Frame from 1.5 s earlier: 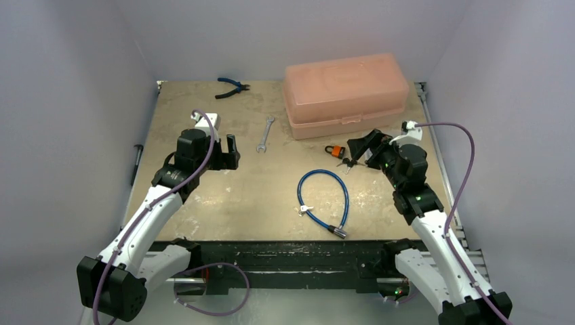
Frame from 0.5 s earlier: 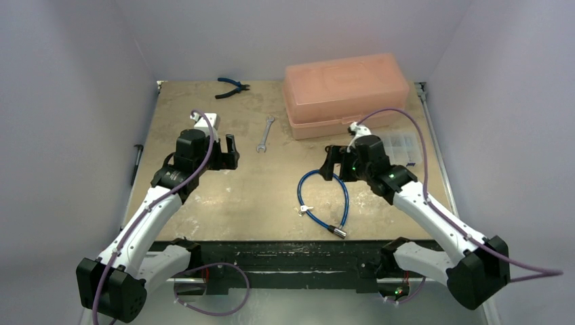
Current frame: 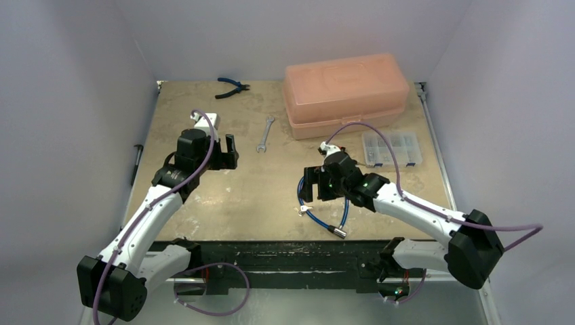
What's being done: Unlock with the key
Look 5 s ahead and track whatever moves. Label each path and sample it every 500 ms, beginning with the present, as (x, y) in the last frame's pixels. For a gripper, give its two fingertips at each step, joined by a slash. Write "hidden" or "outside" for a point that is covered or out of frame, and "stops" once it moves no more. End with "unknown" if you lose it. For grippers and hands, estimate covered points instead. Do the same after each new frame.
small silver keys on a ring: (304, 210) (304, 210) (304, 210) (304, 210) (304, 210) (304, 210) (305, 206) (319, 186) (337, 185) (341, 186) (341, 186)
robot's left gripper: (212, 153)/(237, 155) (212, 153)/(237, 155) (213, 154)/(237, 155) (212, 154)/(236, 156) (212, 155)/(236, 156) (212, 155)/(236, 156) (222, 159)/(244, 160) (264, 176)/(284, 179) (295, 188)/(314, 192) (294, 196)/(309, 199) (302, 196)/(305, 196)
robot's right gripper: (300, 194)/(321, 192) (299, 207)/(315, 207) (301, 207)/(315, 209) (303, 204)/(314, 206) (303, 206)/(310, 207) (307, 207)/(307, 207) (311, 198)/(311, 198) (325, 183)/(325, 183) (344, 182)/(345, 182) stops

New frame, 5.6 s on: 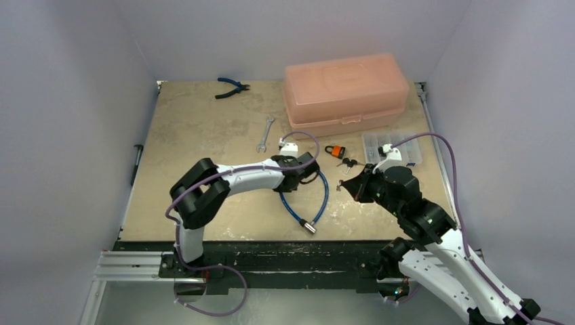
blue cable lock: (304, 198) (279, 179) (267, 171) (255, 166) stops
small silver keys on a ring: (340, 186) (336, 186) (331, 185) (325, 185) (314, 188) (302, 193) (296, 201) (295, 205) (296, 198) (300, 183) (301, 169)
silver wrench: (266, 135) hidden hidden hidden (254, 132) hidden (254, 132) stops
robot's left gripper: (280, 185)/(281, 185) (259, 160)/(260, 160) (243, 157)/(245, 157) (228, 156)/(229, 156) (228, 147)/(239, 147) (276, 158)/(282, 165) (294, 184)/(295, 191) (297, 195)/(297, 199) (299, 200)/(299, 201) (300, 184)/(300, 185) (301, 166)/(301, 166)
robot's right gripper: (345, 182)/(345, 182) (343, 182)/(343, 182) (337, 181)/(337, 181) (331, 181)/(331, 181) (318, 184)/(318, 184) (305, 189)/(305, 189) (299, 198)/(299, 198) (299, 198)/(299, 198) (299, 199)/(300, 198) (300, 193)/(304, 182) (297, 185)/(302, 176)

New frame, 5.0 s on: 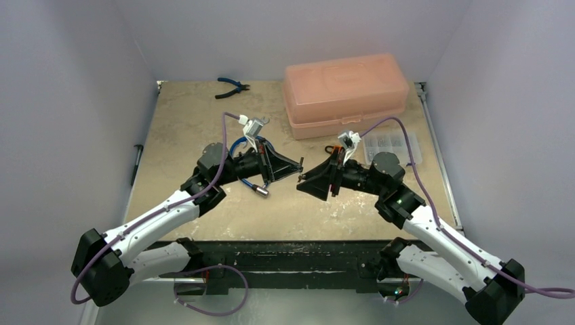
small silver keys on a ring: (301, 169) (301, 166) (302, 171) (302, 178) (302, 181) (301, 180) (296, 164) stops
robot's left gripper: (301, 166)/(301, 166) (301, 162)/(302, 163) (300, 163)/(301, 164) (294, 164)/(298, 169) (299, 166)/(300, 168) (299, 163)/(299, 164) (294, 152)/(294, 153) stops
robot's right gripper: (297, 185)/(302, 176) (298, 171)/(302, 165) (300, 169)/(300, 169) (301, 177)/(301, 177) (300, 183)/(300, 182) (300, 181)/(302, 176) (303, 177)/(309, 166) (306, 160)/(311, 153) (299, 164)/(302, 156) stops

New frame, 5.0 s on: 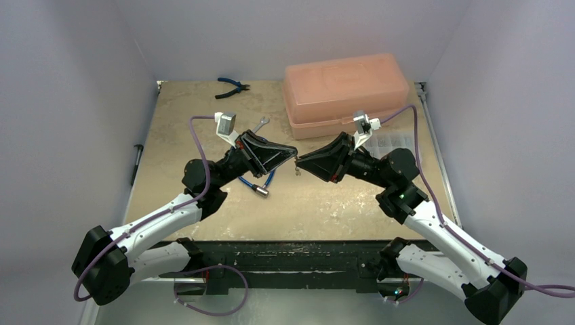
small silver keys on a ring: (296, 163) (297, 164) (297, 164) (298, 166) (301, 172) (303, 175) (305, 179) (306, 185) stops
robot's left gripper: (295, 149)/(295, 150) (295, 148)/(294, 149) (294, 148)/(294, 148) (294, 149)/(294, 150) (281, 151)/(286, 160) (255, 157)/(272, 156) (234, 181)/(257, 172) (236, 189)/(257, 175) (243, 192)/(260, 178) (247, 191)/(260, 180) (252, 191)/(262, 183)
robot's right gripper: (298, 161)/(298, 158) (297, 160)/(298, 157) (296, 161)/(296, 158) (296, 161)/(296, 161) (301, 168)/(301, 167) (303, 172)/(303, 171) (305, 177)/(305, 176) (307, 183)/(307, 182) (306, 186)/(307, 186) stops

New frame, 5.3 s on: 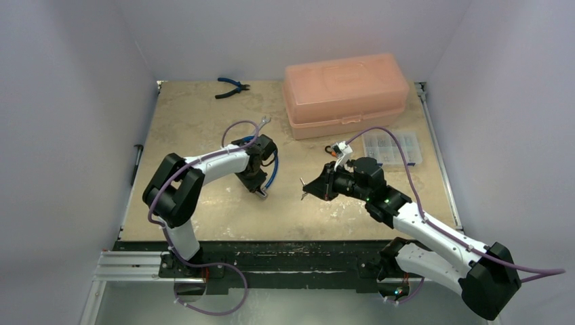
blue cable lock: (255, 166) (258, 165) (264, 164) stops
small silver keys on a ring: (304, 189) (304, 189) (298, 197) (291, 200) (286, 203) (282, 205) stops
robot's right gripper: (304, 187)/(305, 187) (304, 188)/(305, 187) (299, 196)/(299, 196) (291, 201)/(292, 201) (286, 203)/(286, 203) (283, 204)/(284, 204) (281, 202)/(282, 203) stops

